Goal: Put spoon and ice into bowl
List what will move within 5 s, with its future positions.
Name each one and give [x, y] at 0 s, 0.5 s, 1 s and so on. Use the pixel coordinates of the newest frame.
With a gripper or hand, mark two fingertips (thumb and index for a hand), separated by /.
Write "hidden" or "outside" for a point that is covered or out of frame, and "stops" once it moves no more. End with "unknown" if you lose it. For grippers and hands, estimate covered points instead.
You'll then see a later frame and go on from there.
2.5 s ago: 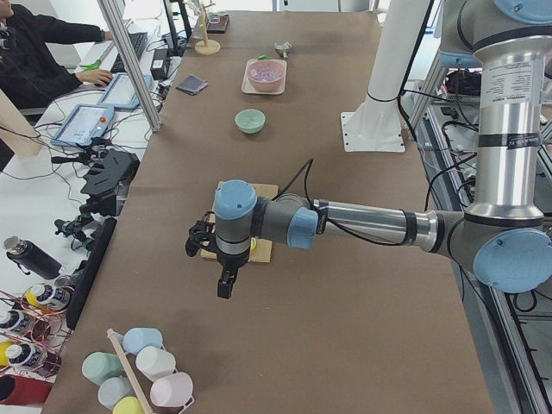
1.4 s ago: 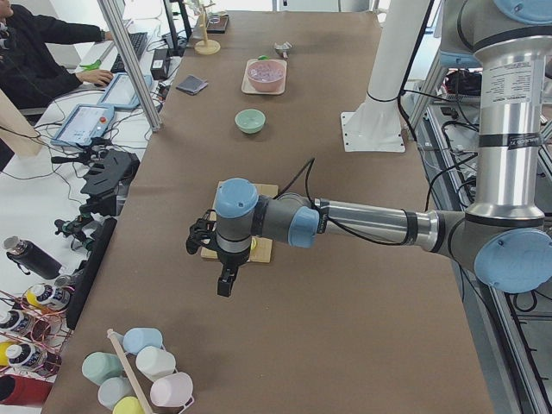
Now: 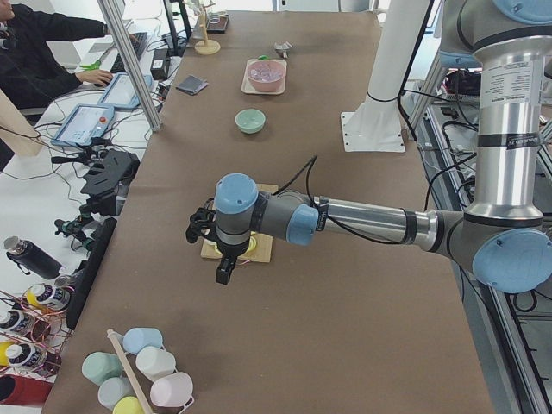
white spoon: hidden hidden hidden [235, 201] [235, 201] [235, 201] [236, 201] [236, 203] [236, 204] [233, 183] [230, 161]
robot's left gripper: [226, 279]/[238, 251] [210, 250]/[223, 224] [205, 218]/[211, 193] [210, 198]/[212, 177] [220, 196]/[219, 178] [222, 204]/[221, 187] [225, 208]/[224, 193] [228, 210]/[227, 199] [230, 208]/[230, 205] [226, 188]/[226, 185] [220, 164]/[220, 160]
robot's right gripper: [286, 6]/outside [281, 5]/outside [274, 9]/[271, 3] [272, 12]/[268, 6] [272, 13]/[268, 8] [272, 14]/[268, 9] [271, 15]/[268, 10] [272, 15]/[268, 10] [271, 15]/[268, 10] [271, 17]/[269, 12] [268, 31]/[267, 26]

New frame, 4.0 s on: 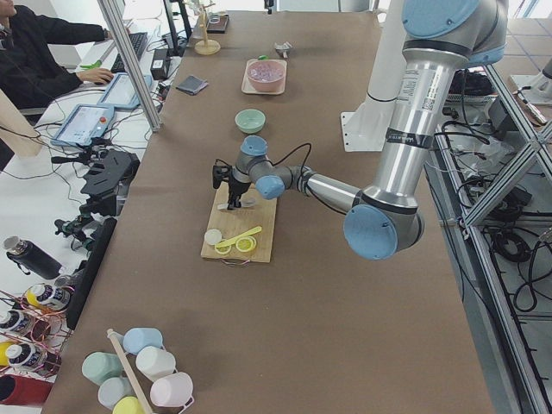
white spoon: [236, 204] [233, 183] [230, 161] [231, 146] [236, 136] [241, 126] stops
hand in image (person's right) on the left: [105, 73]/[114, 77] [105, 72]/[113, 76] [104, 71]/[112, 75] [104, 70]/[112, 75] [104, 70]/[113, 75] [104, 71]/[113, 76] [103, 68]/[110, 73] [100, 65]/[107, 70] [98, 62]/[103, 67] [94, 61]/[101, 67] [89, 61]/[98, 66]
robot's left gripper: [230, 208]/[229, 205] [226, 189]/[226, 185] [220, 164]/[220, 161] [225, 146]/[225, 142] [232, 135]/[231, 131] [235, 128]/[235, 125] stops
robot's right gripper: [271, 15]/[268, 10] [271, 17]/[269, 12] [268, 31]/[267, 25] [260, 49]/[260, 43] [253, 63]/[254, 55] [251, 71]/[251, 63] [253, 73]/[253, 66] stops

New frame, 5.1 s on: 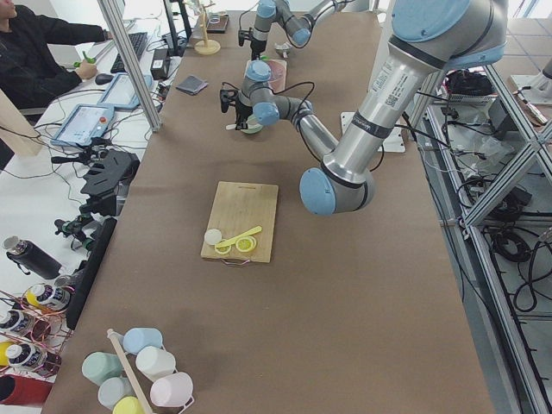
white spoon: [244, 125] [244, 124] [243, 124] [243, 121] [241, 116] [237, 109] [238, 111] [241, 115] [244, 120] hidden hidden
robot's left gripper: [238, 129]/[237, 126] [237, 128]/[237, 125] [237, 128]/[237, 125] [237, 126]/[237, 123] [239, 116]/[238, 113] [231, 110]/[230, 107] [231, 112]/[231, 109] [235, 111]/[235, 102] [226, 119]/[229, 100] [212, 133]/[218, 114] [207, 142]/[213, 122]
robot's right gripper: [253, 74]/[253, 69] [253, 74]/[253, 70] [253, 74]/[253, 70] [253, 73]/[253, 70] [252, 65]/[252, 62] [251, 57]/[251, 55] [250, 58]/[251, 56] [251, 62]/[251, 60] [246, 76]/[246, 74] [247, 99]/[248, 97] [248, 112]/[248, 110]

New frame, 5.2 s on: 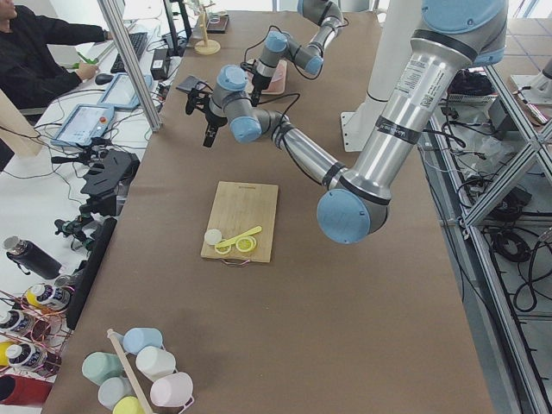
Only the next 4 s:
hand in image (person's left) on the right: [113, 38]/[120, 34] [113, 38]/[120, 34] [113, 37]/[119, 34] [113, 37]/[119, 34] [110, 36]/[115, 31] [105, 39]/[109, 34] [92, 50]/[100, 49] [88, 54]/[96, 54] [87, 54]/[96, 54]
robot's left gripper: [206, 145]/[212, 125] [197, 155]/[206, 136] [197, 192]/[207, 172] [210, 227]/[219, 203] [216, 257]/[227, 230] [228, 276]/[237, 248] [234, 289]/[244, 262] [234, 299]/[245, 272] [234, 299]/[244, 271]
robot's right gripper: [248, 114]/[249, 107] [257, 85]/[258, 74] [272, 40]/[270, 28] [280, 22]/[276, 13] [276, 23]/[274, 14] [282, 19]/[282, 12] [285, 15]/[285, 9] stops

